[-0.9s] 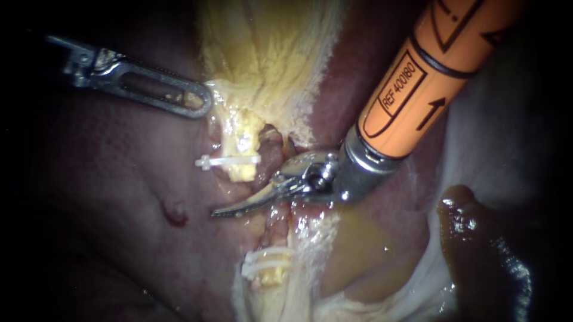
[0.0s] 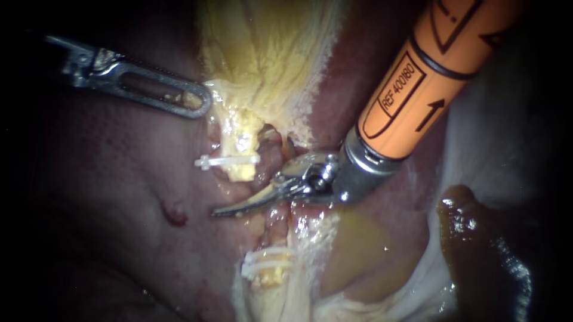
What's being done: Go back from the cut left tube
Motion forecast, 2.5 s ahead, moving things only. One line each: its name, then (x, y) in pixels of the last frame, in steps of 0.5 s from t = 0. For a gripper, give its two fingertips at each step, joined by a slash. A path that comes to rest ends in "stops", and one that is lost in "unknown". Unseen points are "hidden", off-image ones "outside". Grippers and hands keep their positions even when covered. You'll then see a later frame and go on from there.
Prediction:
yellow gallbladder with clipped tube stump: (264, 73) (264, 73) (264, 73) (264, 73) (264, 73) (278, 79)
left gripper (fenestrated forceps): (210, 102)/(208, 97) (210, 102)/(207, 97) (209, 103)/(206, 97) (207, 103)/(205, 98) (209, 103)/(207, 98) (239, 112)/(236, 106)
right gripper (curved scissors): (211, 212)/(211, 215) (208, 208)/(217, 234) (257, 193)/(267, 235) (332, 162)/(342, 218) (362, 149)/(370, 207) (361, 149)/(369, 207)

